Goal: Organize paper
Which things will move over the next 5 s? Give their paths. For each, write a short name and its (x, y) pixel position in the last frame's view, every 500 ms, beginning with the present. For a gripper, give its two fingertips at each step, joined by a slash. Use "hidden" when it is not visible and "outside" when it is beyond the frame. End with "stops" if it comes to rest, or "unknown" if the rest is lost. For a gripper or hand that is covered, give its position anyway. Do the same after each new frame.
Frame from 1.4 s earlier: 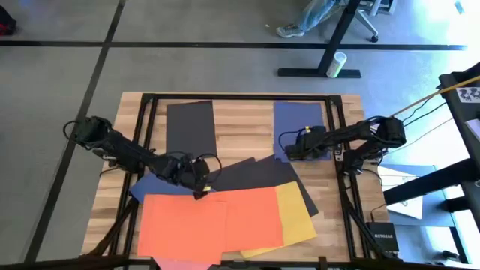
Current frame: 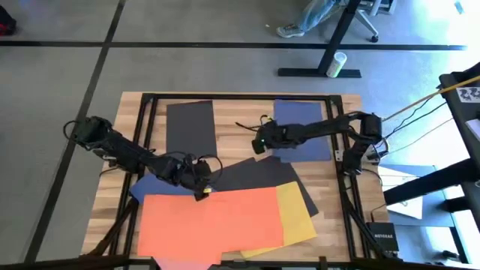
blue paper sheet: (175, 192) (175, 192) (175, 192) (175, 192) (175, 192) (175, 192) (175, 192) (175, 192) (175, 192) (200, 177) (261, 158)
black paper sheet: (191, 130) (191, 130) (191, 130) (191, 130) (191, 130) (191, 130) (191, 130) (191, 130) (191, 130) (198, 124) (219, 113)
left gripper: (208, 191)/(205, 194) (204, 193)/(201, 196) (200, 196)/(197, 198) (197, 198)/(193, 200) (193, 207)/(190, 210) (190, 217)/(187, 219) stops
right gripper: (255, 148)/(254, 144) (249, 159)/(248, 155) (243, 171)/(242, 166) (237, 182)/(235, 177) (227, 187)/(226, 182) (218, 192)/(216, 186) (213, 193)/(212, 188) (212, 192)/(211, 189) (211, 191)/(210, 189) (226, 180)/(225, 178) (260, 172)/(259, 170)

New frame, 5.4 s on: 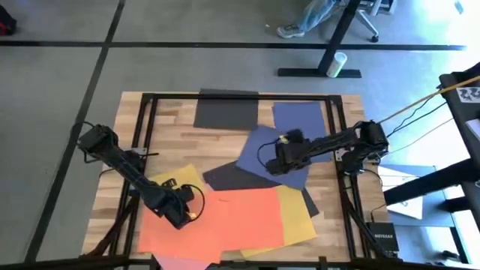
blue paper sheet: (276, 157) (286, 151) (296, 145) (298, 143) (298, 142) (297, 140) (295, 139) (295, 138) (298, 137) (302, 136) (302, 135)
right gripper: (271, 170)/(270, 167) (279, 173)/(278, 170) (287, 176)/(286, 173) (287, 175)/(285, 173) (284, 174)/(282, 171) (283, 176)/(282, 173) (278, 178)/(277, 174) (261, 168)/(259, 164) (254, 158)/(254, 154) (258, 157)/(257, 154) (263, 162)/(262, 159)

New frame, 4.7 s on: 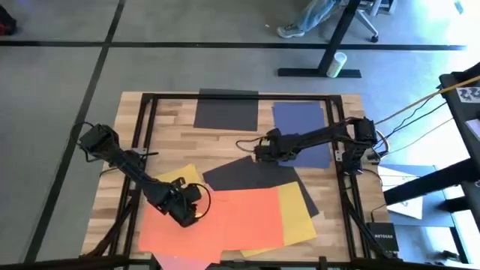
black paper sheet: (227, 110) (227, 110) (227, 110) (227, 110) (227, 110) (227, 110) (227, 110) (227, 110) (225, 113) (221, 121) (216, 130)
left gripper: (197, 218)/(194, 220) (197, 218)/(194, 220) (197, 218)/(194, 220) (197, 218)/(193, 220) (192, 208)/(189, 210) (188, 198)/(185, 201) (188, 181)/(185, 184) (195, 152)/(193, 155) (203, 132)/(201, 135) (205, 131)/(203, 133) (207, 129)/(205, 131)
right gripper: (258, 157)/(257, 154) (266, 166)/(264, 162) (273, 174)/(272, 171) (281, 182)/(279, 179) (268, 178)/(266, 175) (255, 174)/(253, 170) (243, 169)/(242, 165) (238, 166)/(236, 163) stops

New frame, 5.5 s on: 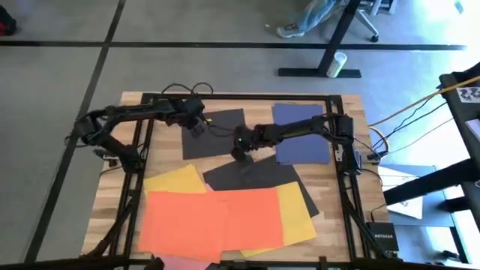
black paper sheet: (215, 133) (217, 131) (219, 139) (223, 138) (222, 136) (201, 136) (190, 137) (188, 137) (185, 135) (177, 132) (176, 131)
black paper sheet: (276, 192) (276, 192) (276, 192) (276, 192) (276, 192) (276, 192) (276, 192) (276, 192) (276, 192) (276, 190) (273, 182)
black paper sheet: (244, 194) (244, 194) (244, 194) (244, 194) (244, 194) (244, 194) (244, 194) (244, 194) (244, 194) (243, 192) (241, 181)
left gripper: (207, 127)/(205, 130) (209, 133)/(205, 135) (211, 150)/(208, 152) (217, 138)/(215, 140) (220, 126)/(218, 128) (205, 122)/(202, 124) (201, 120)/(198, 122) (200, 116)/(197, 118) (194, 111)/(192, 114) (188, 113)/(185, 115) (195, 128)/(193, 130)
right gripper: (236, 154)/(235, 151) (241, 146)/(240, 143) (239, 140)/(237, 137) (242, 144)/(240, 141) (246, 151)/(244, 147) (251, 158)/(249, 154) (253, 158)/(251, 154) (252, 159)/(250, 155) (251, 159)/(249, 155) (250, 158)/(249, 154) (249, 153)/(247, 149)

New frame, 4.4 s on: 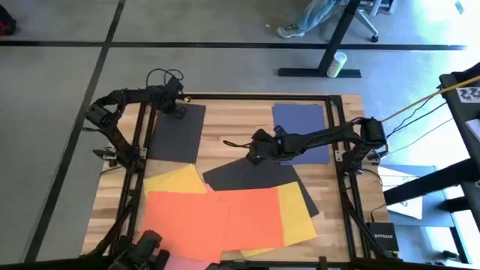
black paper sheet: (276, 192) (274, 183) (272, 175) (270, 168) (270, 168) (270, 168) (270, 168) (270, 168) (270, 168) (265, 164) (255, 159)
black paper sheet: (244, 194) (242, 183) (239, 172) (238, 163) stops
yellow paper sheet: (271, 219) (270, 214) (269, 208) (268, 204) stops
left gripper: (186, 110)/(184, 112) (194, 125)/(191, 127) (202, 140)/(199, 143) (207, 154)/(204, 157) (205, 160)/(203, 163) (190, 163)/(187, 165) (190, 164)/(187, 166) (194, 167)/(192, 169) (194, 167)/(192, 169) (193, 169)/(191, 171) (191, 169)/(188, 172)
right gripper: (251, 159)/(249, 155) (249, 154)/(247, 150) (247, 148)/(246, 145) (247, 144)/(245, 141) (252, 146)/(248, 143) (243, 146)/(240, 141) (244, 147)/(241, 142) (241, 144)/(239, 139) (240, 142)/(239, 138) (236, 140)/(235, 137) (230, 135)/(229, 133)

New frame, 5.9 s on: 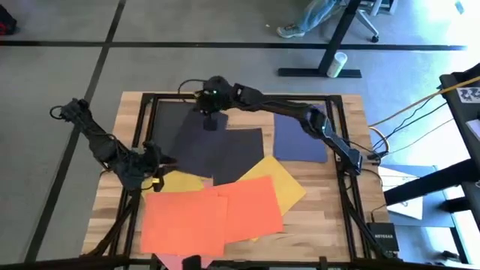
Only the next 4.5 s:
black paper sheet: (197, 143) (188, 148) (189, 155) (190, 159) (189, 159) (189, 159) (189, 159) (189, 159) (189, 160) (188, 163)
left gripper: (177, 160)/(175, 169) (181, 154)/(177, 165) (182, 149)/(179, 159) (181, 150)/(178, 157) (182, 156)/(179, 161) (188, 132)/(185, 136) (194, 124)/(189, 126) (197, 122)/(192, 123) stops
right gripper: (201, 112)/(199, 110) (192, 120)/(191, 118) (191, 124)/(190, 121) (197, 136)/(196, 131) (212, 154)/(211, 149) (225, 183)/(224, 178) (246, 186)/(245, 181) (259, 184)/(258, 179) stops

